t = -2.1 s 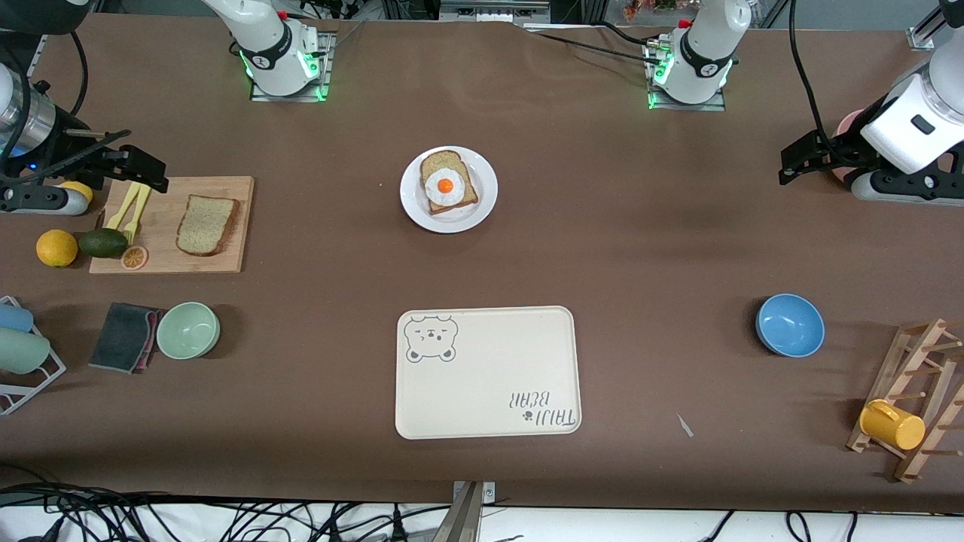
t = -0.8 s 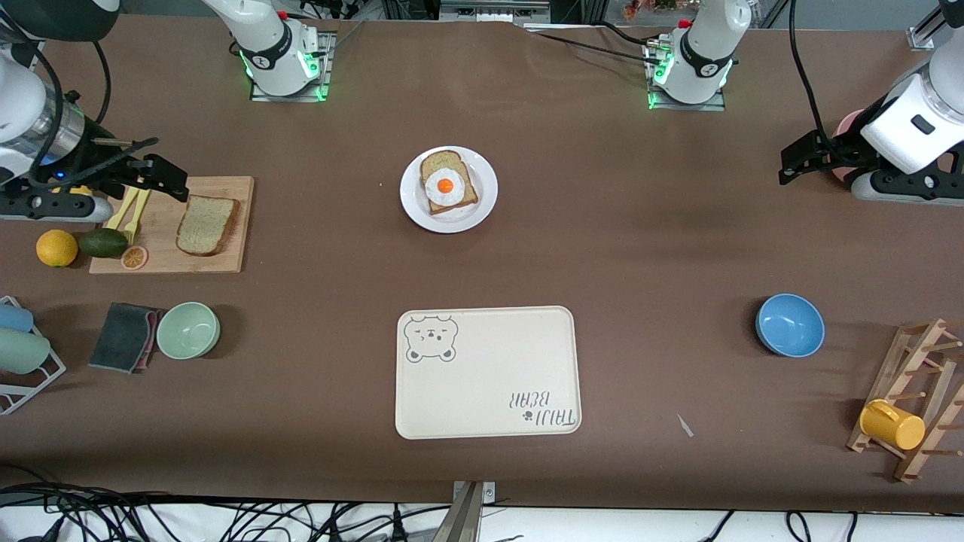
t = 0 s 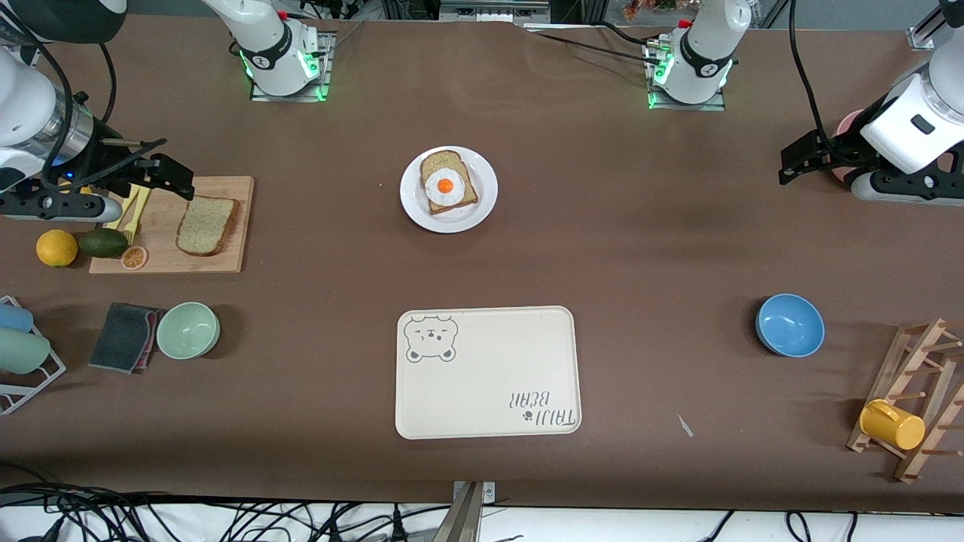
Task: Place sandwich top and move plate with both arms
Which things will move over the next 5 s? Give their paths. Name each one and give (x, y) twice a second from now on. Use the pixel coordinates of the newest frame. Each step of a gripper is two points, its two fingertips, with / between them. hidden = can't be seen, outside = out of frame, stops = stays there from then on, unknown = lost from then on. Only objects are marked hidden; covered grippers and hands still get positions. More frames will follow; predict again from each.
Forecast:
plain bread slice: (206, 224) (206, 224) (206, 224) (206, 224) (206, 224) (206, 224) (206, 224) (206, 224) (205, 225) (224, 223) (310, 205)
robot's right gripper: (131, 193)/(188, 195) (133, 193)/(191, 194) (156, 205)/(214, 205) (197, 233)/(246, 234) (199, 220)/(240, 229) (198, 221)/(230, 230) (203, 221)/(231, 228) (210, 222)/(232, 227) (219, 222)/(222, 223) (222, 211)/(225, 211) (321, 184)/(324, 183)

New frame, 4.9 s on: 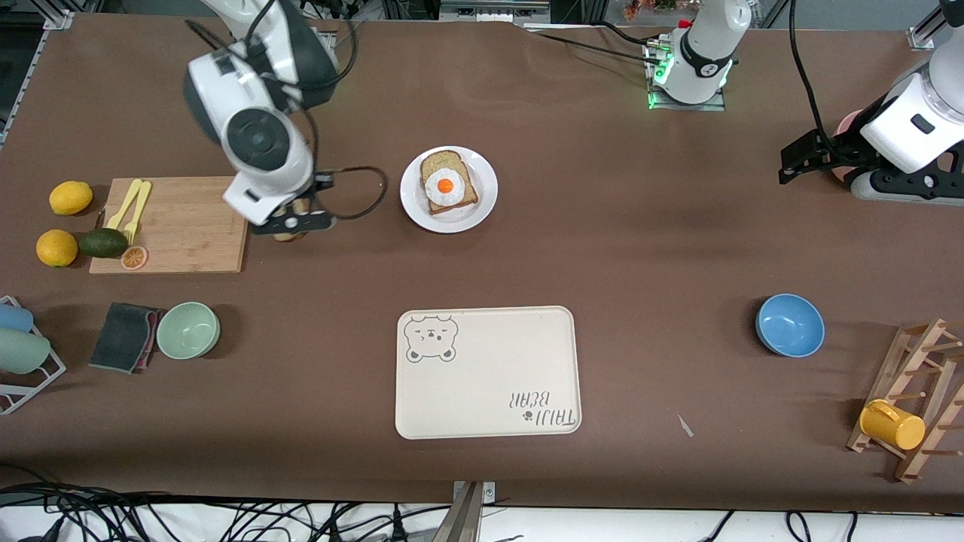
plain bread slice: (285, 214) (388, 179) (424, 169) (435, 175) (441, 182) (450, 182) stops
robot's left gripper: (781, 178)/(841, 182) (781, 178)/(841, 182) (781, 178)/(841, 182) (781, 178)/(841, 182) (781, 178)/(841, 182) (782, 178)/(842, 182) (737, 166)/(789, 175) (645, 187)/(683, 199) (567, 226)/(599, 234) (535, 232)/(558, 243) (508, 222)/(523, 232)
robot's right gripper: (297, 191)/(300, 190) (405, 155)/(408, 154) (441, 150)/(443, 149) (450, 162)/(452, 161) (450, 164)/(460, 163) (427, 183)/(468, 183) (367, 199)/(417, 206) (228, 225)/(284, 230) (127, 213)/(188, 218) (94, 207)/(151, 215) (78, 199)/(134, 207)

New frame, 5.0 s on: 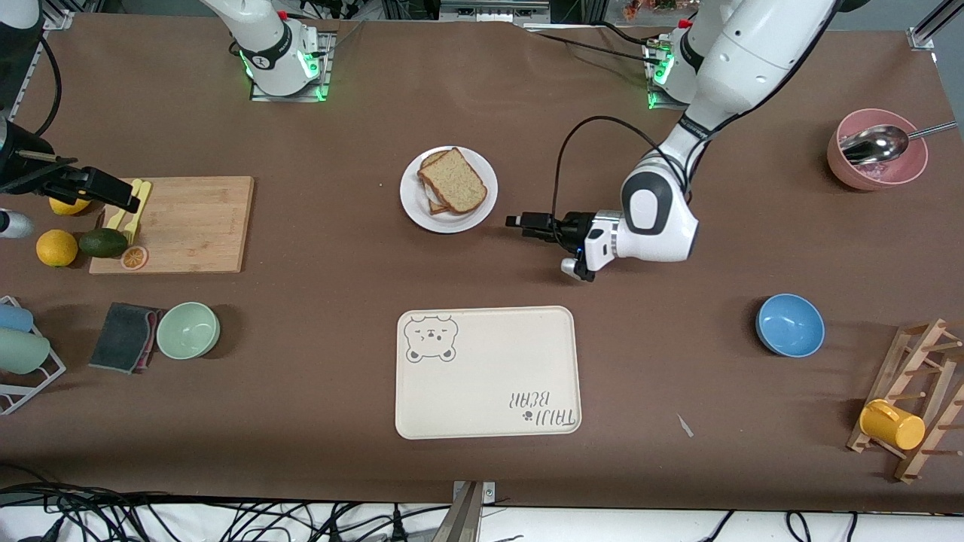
plain bread slice: (453, 181) (453, 181) (453, 181) (453, 181) (448, 191) (437, 203) (431, 205) (428, 210) (436, 235) (450, 283) (469, 321)
white round plate: (449, 190) (449, 190) (449, 190) (449, 190) (444, 192) (441, 193) (438, 194) (435, 201) (441, 227) (455, 273) (472, 309)
toast with fried egg: (447, 182) (447, 182) (447, 182) (447, 182) (440, 184) (435, 187) (432, 188) (429, 195) (434, 221) (445, 264) (461, 301)
robot's left gripper: (506, 222)/(522, 231) (486, 217)/(499, 226) (483, 215)/(493, 223) (478, 211)/(485, 217) (479, 212)/(483, 215) (480, 213)/(481, 213) (474, 212)/(475, 213) (472, 215)/(473, 216) (478, 240)/(479, 241) (506, 293)/(507, 294) (535, 347)/(536, 348)
robot's right gripper: (78, 199)/(134, 207) (78, 199)/(134, 207) (83, 208)/(139, 215) (95, 208)/(152, 212) (100, 210)/(157, 214) (105, 213)/(161, 217) stops

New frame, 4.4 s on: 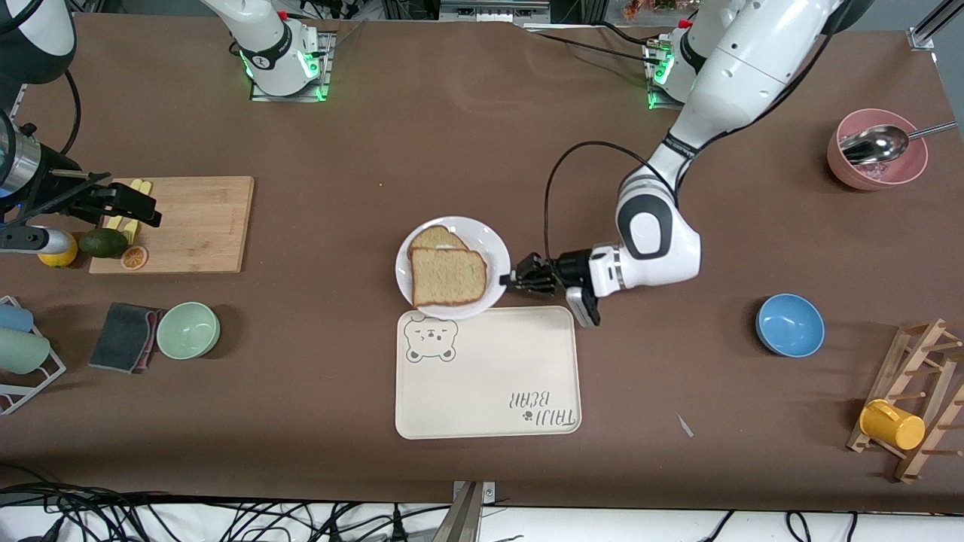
plain bread slice: (447, 277) (466, 316) (485, 354) (502, 387) stops
white round plate: (452, 268) (469, 304) (487, 340) (502, 370) stops
toast with fried egg: (443, 259) (459, 295) (475, 332) (488, 363) stops
robot's left gripper: (501, 283)/(501, 284) (533, 342)/(533, 343) (552, 365)/(553, 365) (552, 374)/(552, 374) (550, 373)/(551, 373) (544, 369)/(545, 369) (549, 369)/(549, 370) (545, 367)/(547, 368) (542, 362)/(547, 365) (544, 363)/(551, 366) (551, 361)/(561, 365)
robot's right gripper: (100, 218)/(156, 221) (100, 218)/(156, 221) (100, 217)/(155, 221) (84, 217)/(140, 220) stops

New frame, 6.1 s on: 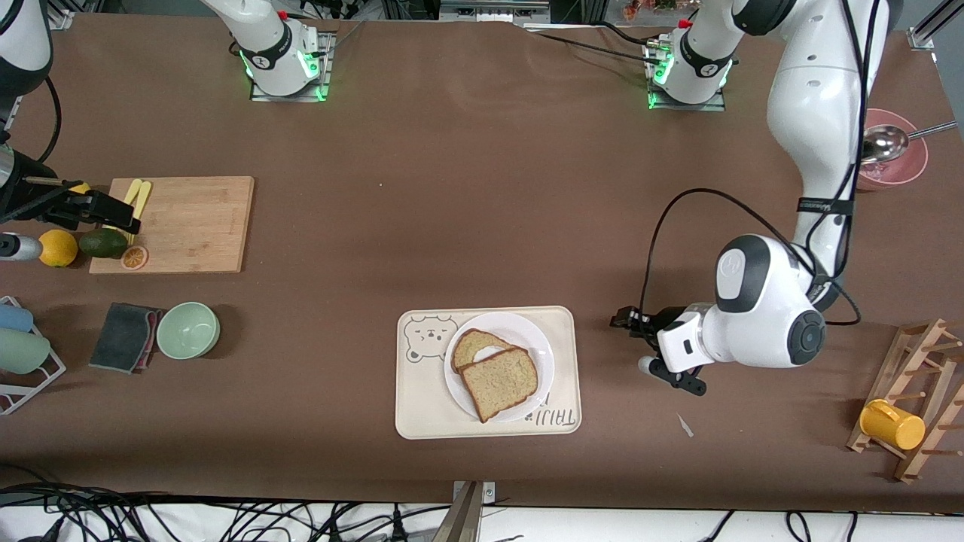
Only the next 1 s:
robot's left gripper: (612, 321)/(629, 330) (657, 291)/(700, 310) (694, 253)/(749, 265)

